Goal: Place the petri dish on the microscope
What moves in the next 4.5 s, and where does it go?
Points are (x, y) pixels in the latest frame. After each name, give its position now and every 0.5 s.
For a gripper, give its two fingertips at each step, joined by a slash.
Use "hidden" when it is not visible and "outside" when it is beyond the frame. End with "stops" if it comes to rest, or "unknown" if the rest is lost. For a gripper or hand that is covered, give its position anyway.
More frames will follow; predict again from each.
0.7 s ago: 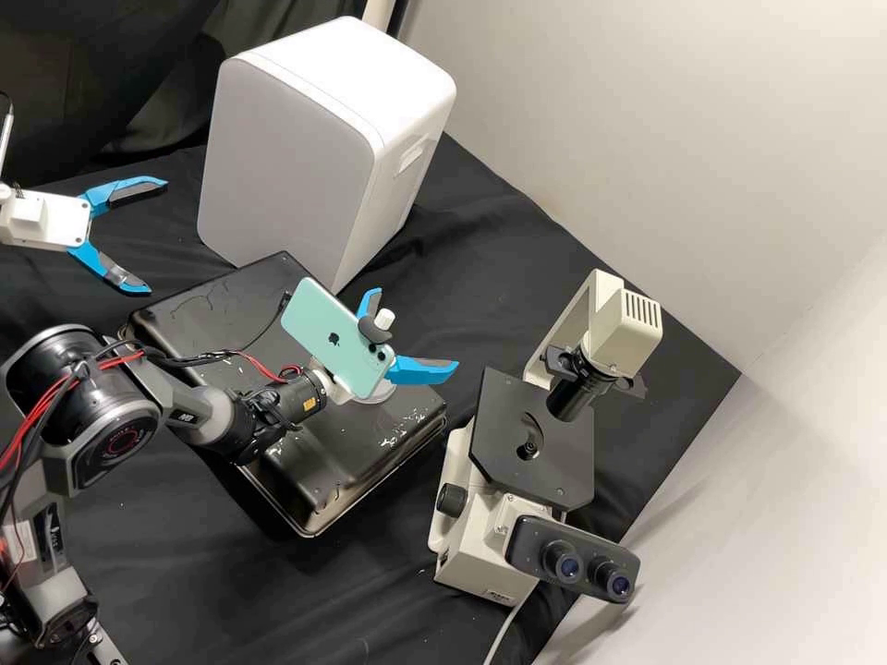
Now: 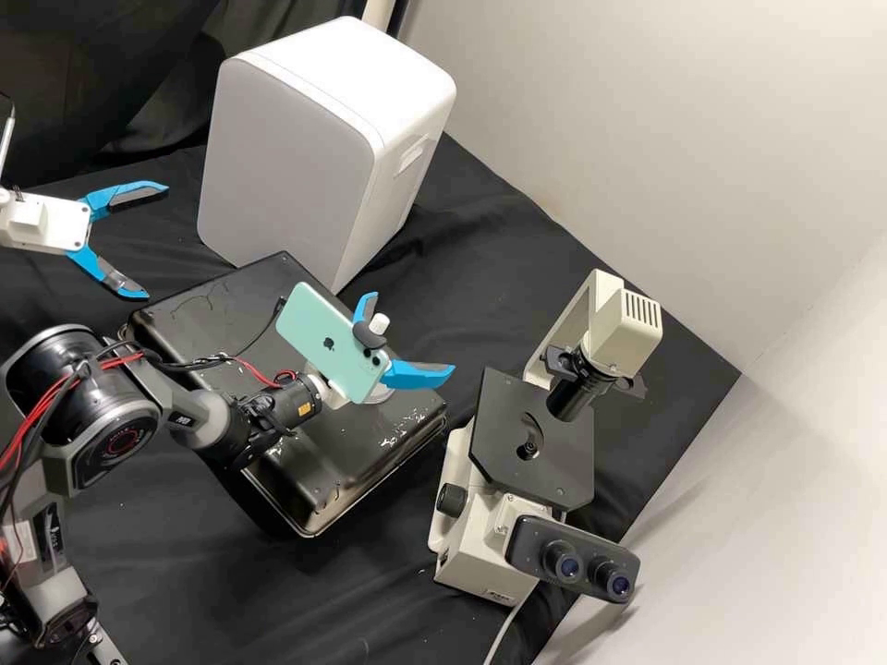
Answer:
right gripper: (377, 292)/(455, 367) (360, 312)/(439, 384) (343, 331)/(423, 401) (335, 340)/(414, 410) (336, 338)/(415, 407) (338, 335)/(416, 405) (343, 336)/(414, 401) (352, 340)/(409, 392) stops

